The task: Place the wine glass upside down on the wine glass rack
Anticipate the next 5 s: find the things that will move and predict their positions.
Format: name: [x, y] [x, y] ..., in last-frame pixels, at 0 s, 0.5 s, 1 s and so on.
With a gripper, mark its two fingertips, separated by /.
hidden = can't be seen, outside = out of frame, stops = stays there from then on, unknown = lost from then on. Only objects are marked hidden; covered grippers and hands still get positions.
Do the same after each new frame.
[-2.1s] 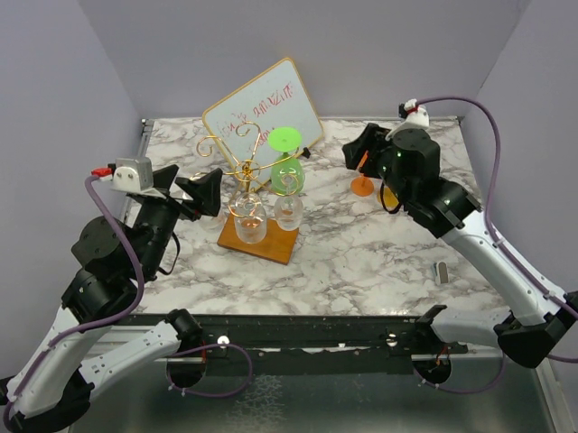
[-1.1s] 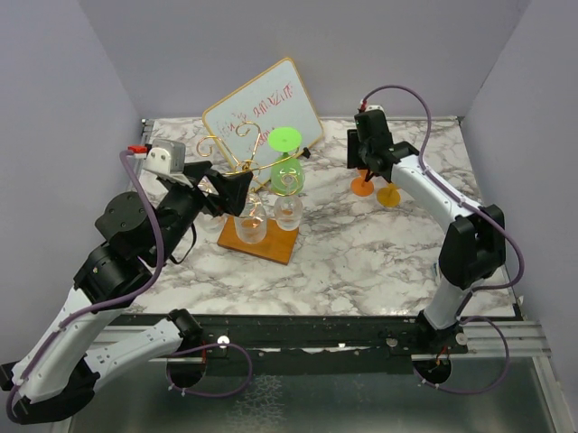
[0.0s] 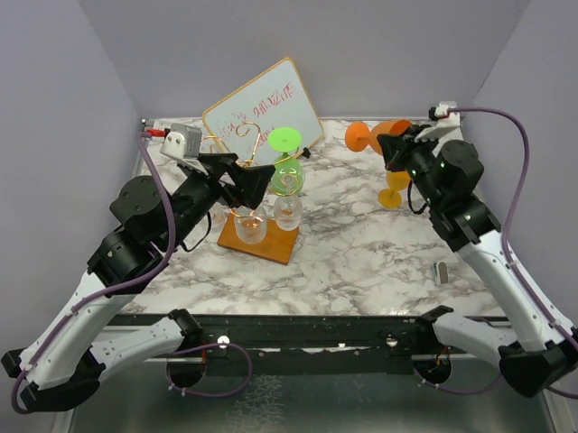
orange wine glass: [382, 136] [413, 146] [417, 147] [421, 144] [418, 145] [413, 147] [408, 148] [401, 148] [391, 168] [384, 183] [381, 186]
robot's left gripper: [242, 156]/[275, 166] [297, 152]/[322, 161] [320, 145]/[336, 139] [353, 152]/[364, 138] [386, 134]/[397, 124] [393, 127]/[396, 123] [402, 119]/[402, 119] [390, 116]/[390, 116] [397, 140]/[397, 140] [397, 163]/[397, 163] [391, 170]/[391, 170]
robot's right gripper: [381, 134]/[381, 134] [420, 153]/[420, 153] [431, 157]/[431, 157] [437, 153]/[437, 153] [433, 152]/[433, 152] [426, 163]/[426, 163] [427, 173]/[430, 170] [440, 190]/[453, 182] [465, 188]/[479, 175] [401, 166]/[411, 169] [401, 170]/[402, 173]

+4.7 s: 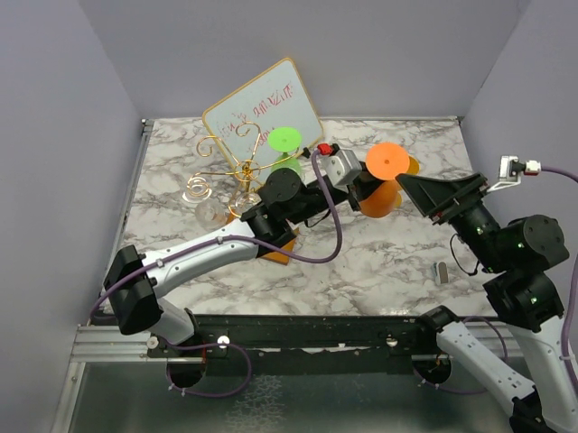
orange wine glass: [381, 187] [380, 186] [380, 185] [386, 183] [398, 181] [391, 180] [376, 140] [262, 66] [170, 92] [150, 135] [175, 154]
robot's left gripper: [395, 169]/[395, 169] [390, 177]/[390, 177] [387, 184]/[387, 184] [365, 172]/[382, 205] [380, 182]/[388, 189] [387, 191]/[387, 191] [375, 151]/[375, 151] [280, 76]/[280, 76] [192, 83]/[192, 83] [172, 126]/[172, 126] [194, 140]/[194, 140]
robot's right gripper: [399, 173]/[404, 177] [395, 165]/[396, 170] [390, 165]/[390, 165] [403, 163]/[403, 163] [412, 172]/[412, 172] [401, 177]/[401, 177] [410, 186]/[422, 173] [409, 182]/[423, 173] [396, 179]/[410, 173] [385, 180]/[399, 174] [381, 182]/[394, 176]

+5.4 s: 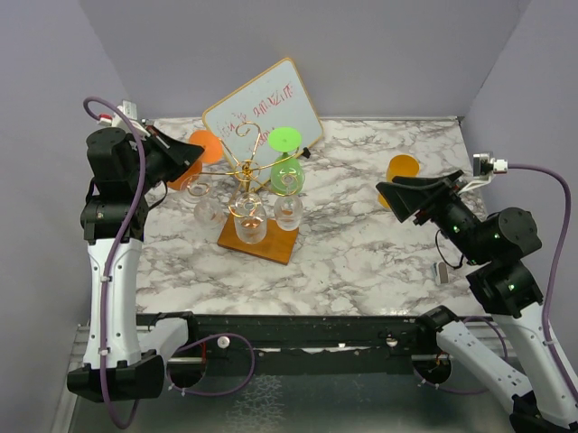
orange wine glass: [189, 165] [210, 170] [218, 161] [198, 154] [194, 163] [201, 167] [210, 172] [214, 174] stops
robot's left gripper: [202, 147]/[202, 147] [216, 151]/[216, 151] [220, 140]/[220, 140] [202, 136]/[202, 136] [199, 143]/[199, 143] [198, 150]/[201, 147] [190, 159]/[203, 147] [179, 148]/[208, 140] [195, 149]/[226, 151] [190, 151]/[223, 152] [192, 143]/[225, 145]
robot's right gripper: [379, 182]/[393, 176] [379, 182]/[392, 177] [379, 182]/[392, 177] [376, 184]/[388, 180] [374, 185]/[385, 180] [374, 184]/[386, 183] [379, 179]/[395, 184] [379, 163]/[401, 170] [376, 168]/[398, 172] [375, 176]/[388, 176] [384, 147]/[405, 150]

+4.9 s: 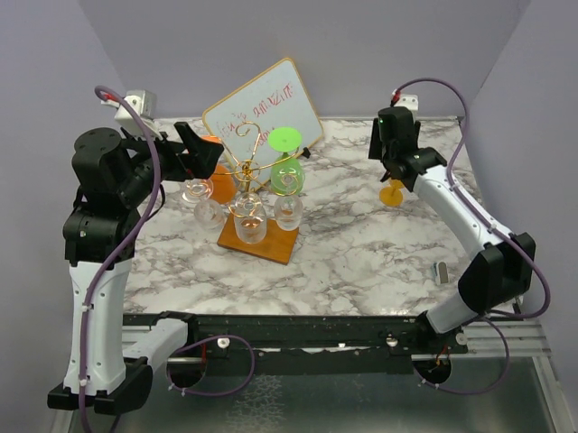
yellow wine glass: [399, 177] [401, 177] [400, 165] [408, 155] [430, 148] [435, 154] [432, 155] [435, 155] [438, 154] [434, 154] [406, 148]
robot's left gripper: [189, 144]/[223, 145] [209, 140]/[237, 143] [232, 129]/[250, 127] [280, 126]/[290, 121] [332, 136]/[345, 131] [377, 151]/[395, 151] [398, 151]/[414, 144] [402, 134]/[410, 127] [418, 127]/[419, 126] [419, 125]/[420, 124] [394, 123]/[395, 123]
robot's right gripper: [380, 147]/[401, 149] [390, 165]/[397, 166] [388, 166]/[388, 166] [408, 153]/[408, 153] [445, 156]/[445, 156] [454, 166]/[454, 166] [445, 171]/[445, 171] [448, 178]/[448, 178] [445, 182]/[446, 182] [431, 192]/[438, 183] [447, 202]/[459, 189]

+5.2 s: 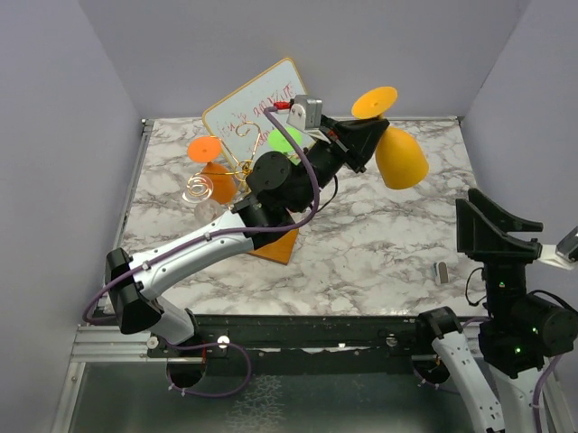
yellow wine glass: [394, 144] [390, 163] [387, 168] [396, 161] [405, 162] [404, 159] [384, 144] [341, 105] [276, 82] [237, 107] [235, 120]
robot's left gripper: [386, 119]/[387, 119] [396, 147]/[397, 148] [396, 160]/[397, 161] [381, 148]/[400, 178] [382, 143]/[399, 158] [388, 167]/[396, 173] [390, 170]/[390, 170] [345, 119]/[345, 119] [271, 81]/[271, 81] [242, 93]/[242, 93] [240, 102]/[240, 102]
robot's right gripper: [462, 196]/[472, 186] [440, 153]/[444, 149] [407, 148]/[408, 152] [415, 151]/[415, 151] [417, 162]/[417, 162] [417, 163]/[417, 163] [407, 166]/[411, 160] [412, 173]/[420, 161] [411, 174]/[419, 163] [404, 174]/[413, 166] [406, 177]/[414, 170]

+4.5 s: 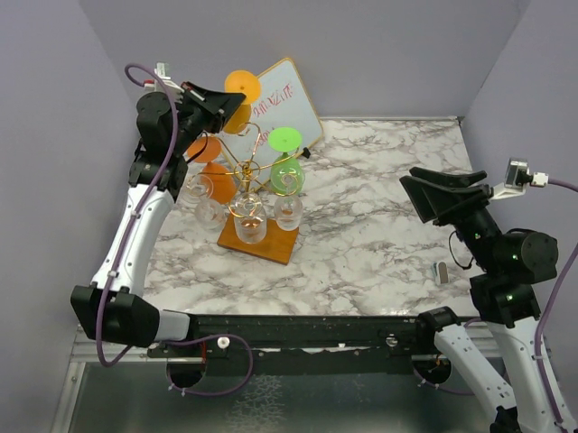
yellow wine glass: [237, 107] [235, 120] [231, 132] [228, 136] [232, 144] [242, 153] [250, 144] [249, 138] [239, 141] [239, 147] [241, 151]
robot's left gripper: [242, 94]/[242, 94] [240, 102]/[240, 102] [237, 112]/[237, 112] [234, 119]/[234, 119] [237, 127]/[237, 127] [245, 135]/[245, 135] [251, 126]/[251, 126] [250, 117]/[250, 117] [242, 122]/[242, 122] [237, 127]/[239, 125] [230, 139]/[236, 132]
robot's right gripper: [404, 174]/[413, 166] [406, 177]/[414, 170] [407, 178]/[416, 171] [411, 179]/[421, 172] [411, 179]/[422, 173] [411, 179]/[421, 173] [413, 179]/[424, 174] [418, 177]/[429, 172] [417, 176]/[428, 171] [413, 173]/[424, 169] [411, 175]/[423, 174]

